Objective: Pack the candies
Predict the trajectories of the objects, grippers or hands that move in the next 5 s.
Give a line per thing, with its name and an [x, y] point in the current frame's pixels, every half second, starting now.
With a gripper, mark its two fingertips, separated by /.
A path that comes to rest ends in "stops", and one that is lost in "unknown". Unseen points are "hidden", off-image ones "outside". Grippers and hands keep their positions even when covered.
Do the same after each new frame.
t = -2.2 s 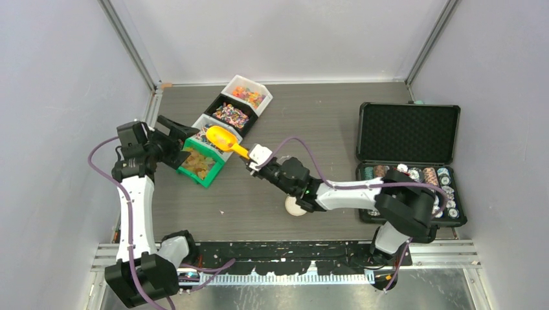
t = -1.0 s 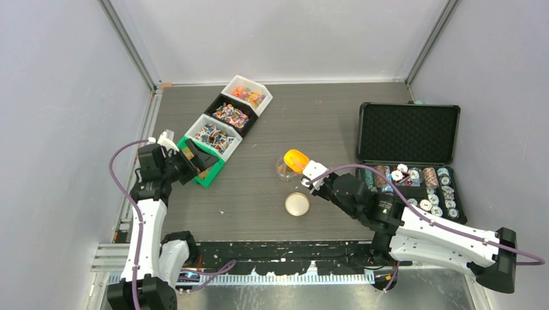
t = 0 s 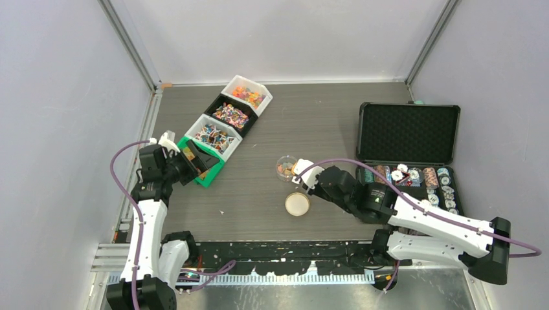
orange plastic scoop: [299, 170] [298, 170] hidden hidden hidden [241, 155] [217, 156] [209, 167] [204, 168] [202, 166] [201, 164]
robot's left gripper: [202, 170]/[218, 159] [199, 170]/[216, 158] [198, 172]/[215, 160] [195, 175]/[213, 162] [177, 177]/[193, 158] [170, 180]/[178, 159] [178, 181]/[183, 164] [184, 178]/[186, 169] [187, 171]/[187, 168] stops
robot's right gripper: [315, 181]/[319, 175] [315, 178]/[318, 171] [313, 176]/[315, 169] [312, 173]/[315, 166] [296, 171]/[299, 164] [250, 156]/[254, 149] [221, 156]/[225, 150] [215, 168]/[218, 162] [209, 167]/[212, 162] [208, 166]/[211, 160] [213, 168]/[216, 162]

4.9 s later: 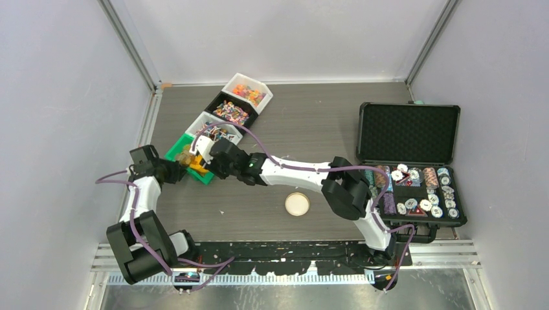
orange plastic scoop: [201, 164] [201, 164] [202, 164] [204, 164] [207, 166] [212, 163] [217, 160] [229, 153] [245, 146] [281, 151] [298, 163]
green candy bin: [191, 158] [192, 159] [192, 159] [193, 162] [197, 165] [200, 165] stops
robot's left gripper: [186, 169]/[186, 166] [186, 170]/[187, 167] [186, 170]/[187, 167] [186, 173]/[186, 170] [185, 179]/[187, 169] [181, 181]/[185, 158] [183, 174]/[188, 150] [186, 164]/[193, 142] [189, 164]/[197, 144] [197, 164]/[210, 149] [199, 169]/[213, 155]
robot's right gripper: [213, 168]/[216, 162] [211, 170]/[214, 164] [213, 170]/[216, 165] [216, 173]/[219, 167] [219, 174]/[222, 168] [221, 172]/[224, 166] [228, 171]/[231, 165] [242, 165]/[246, 159] [256, 159]/[261, 154] [293, 163]/[298, 157] [315, 178]/[319, 172]

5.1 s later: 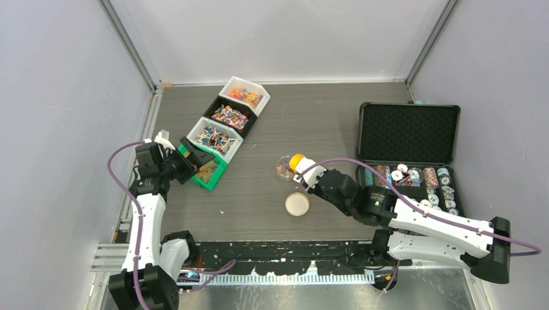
orange plastic scoop: [300, 165] hidden hidden hidden hidden [243, 140] [237, 147] [232, 147] [224, 145] [219, 144] [215, 138]
robot's left gripper: [199, 169]/[213, 156] [199, 170]/[213, 157] [198, 171]/[213, 157] [195, 175]/[211, 159] [181, 171]/[192, 153] [189, 160]/[195, 146] [194, 156]/[198, 144] [198, 155]/[202, 146] [202, 153]/[204, 146] stops
robot's right gripper: [315, 179]/[319, 173] [315, 182]/[319, 175] [313, 180]/[316, 174] [305, 174]/[308, 167] [274, 151]/[278, 145] [245, 140]/[248, 133] [240, 146]/[242, 140] [237, 147]/[239, 142] [237, 154]/[240, 149] [236, 155]/[239, 150] [227, 145]/[230, 139]

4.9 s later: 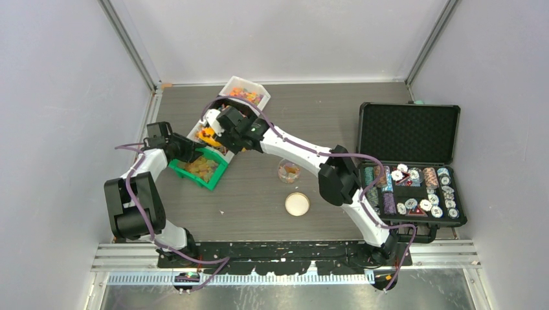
orange plastic scoop: [215, 139] [214, 137] [213, 135] [231, 130] [265, 137] [293, 154] [299, 169] [310, 170] [301, 156] [287, 135] [279, 131]
small orange lollipop: [208, 136] [209, 135] [210, 135] [233, 133] [268, 140] [289, 150] hidden [268, 149] [260, 142] [257, 138] [256, 138]
robot's left gripper: [203, 152]/[205, 146] [203, 152]/[205, 146] [194, 145]/[199, 131] [188, 148]/[200, 127] [199, 157]/[218, 143] [204, 164]/[227, 157] [197, 167]/[221, 161] [196, 168]/[221, 162] [194, 167]/[218, 161] [210, 153]/[220, 150] [240, 143]/[241, 143]
robot's right gripper: [229, 147]/[233, 142] [229, 151]/[232, 145] [230, 152]/[234, 147] [242, 144]/[246, 139] [291, 154]/[296, 148] [324, 173]/[328, 166] [326, 179]/[329, 173] [323, 173]/[326, 166] [325, 175]/[328, 168] [308, 141]/[311, 135] [303, 134]/[304, 128]

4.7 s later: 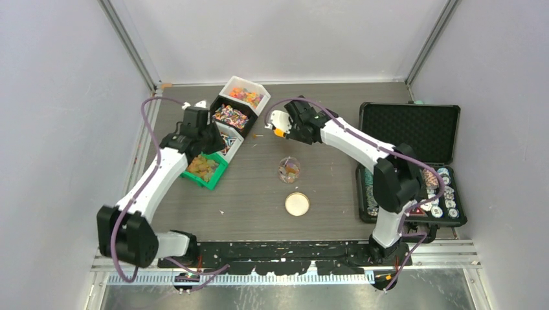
orange plastic scoop: [286, 133] [274, 130] [265, 130] [264, 133] [267, 133] [279, 131] [289, 130] [289, 135] [286, 139] stops
small orange lollipop: [257, 135] [256, 140] [255, 145] [255, 145] [258, 145] [264, 142] [270, 141] [271, 143] [272, 143] [273, 146] [272, 150]
robot's left gripper: [225, 145]/[226, 145] [242, 146]/[243, 145] [244, 148]/[245, 148] [249, 148]/[249, 148] [253, 149]/[253, 149] [257, 145]/[257, 145] [264, 144]/[265, 144] [267, 142]/[267, 142] [269, 141]/[269, 141] [273, 142]/[273, 142] [274, 142]/[275, 142]
robot's right gripper: [307, 137]/[308, 131] [297, 129]/[297, 123] [291, 129]/[290, 124] [289, 132]/[287, 127] [294, 131]/[293, 126] [303, 126]/[303, 120] [317, 131]/[317, 125] [319, 136]/[318, 130] [314, 138]/[313, 132] [314, 141]/[313, 135] [312, 145]/[312, 139]

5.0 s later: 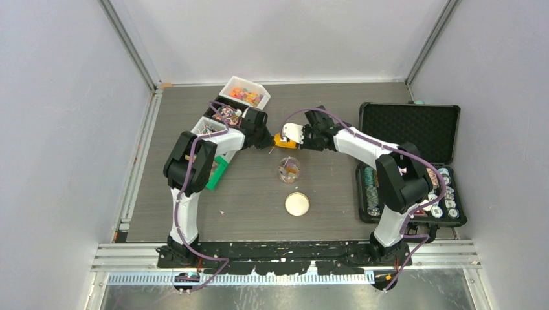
orange plastic scoop: [288, 141] [292, 143] [298, 149] [295, 155] [292, 158] [289, 159] [286, 158] [279, 153] [289, 153] [304, 155] [301, 168]
small orange lollipop: [272, 150] [272, 158] [270, 163] [268, 164] [270, 163] [271, 161] [272, 158] [276, 153] hidden hidden hidden
robot's left gripper: [274, 142]/[275, 142] [266, 143]/[267, 143] [263, 157]/[264, 157] [265, 166]/[265, 166] [267, 164]/[267, 164] [269, 162]/[270, 162] [268, 159]/[269, 159] [267, 151]/[267, 150] [238, 120]/[256, 113] [217, 148]/[243, 145] [204, 162]/[231, 162]
robot's right gripper: [312, 145]/[312, 139] [317, 145]/[317, 139] [326, 149]/[326, 143] [317, 154]/[316, 148] [313, 156]/[312, 150] [311, 157]/[310, 151] [311, 159]/[310, 153] [302, 157]/[303, 151] [311, 141]/[312, 135] [337, 162]/[338, 155] [336, 170]/[335, 163]

